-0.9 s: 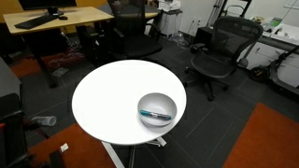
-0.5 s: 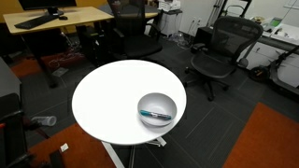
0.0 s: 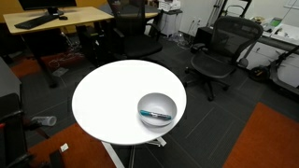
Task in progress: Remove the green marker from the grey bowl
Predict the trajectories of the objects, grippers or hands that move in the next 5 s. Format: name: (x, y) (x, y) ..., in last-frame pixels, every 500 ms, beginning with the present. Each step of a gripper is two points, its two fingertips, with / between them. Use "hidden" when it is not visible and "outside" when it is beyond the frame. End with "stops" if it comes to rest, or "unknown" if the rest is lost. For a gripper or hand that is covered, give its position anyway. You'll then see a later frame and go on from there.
gripper: outside (15, 27)/(17, 17) (59, 61)/(63, 46) (96, 85)/(102, 68) (119, 97)/(125, 79) (137, 101)/(141, 83) (148, 105)/(151, 88) (153, 110)/(155, 94) (154, 115)/(156, 100) (156, 118)/(158, 105) (159, 117)/(159, 112)

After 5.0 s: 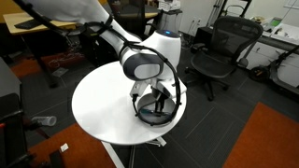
green marker: (156, 113) (158, 110) (159, 102) (148, 88) (120, 73) (102, 66) (87, 62) (90, 71) (92, 80) (94, 85) (94, 91)
gripper: (159, 117)/(159, 112) (161, 114)/(161, 111) (165, 106)/(165, 103) (154, 93)/(155, 89) (123, 75)/(124, 72) (96, 62)/(98, 59) (91, 64)/(93, 62) (92, 73)/(94, 70) (95, 83)/(97, 80) (97, 88)/(98, 86) (96, 90)/(100, 85)

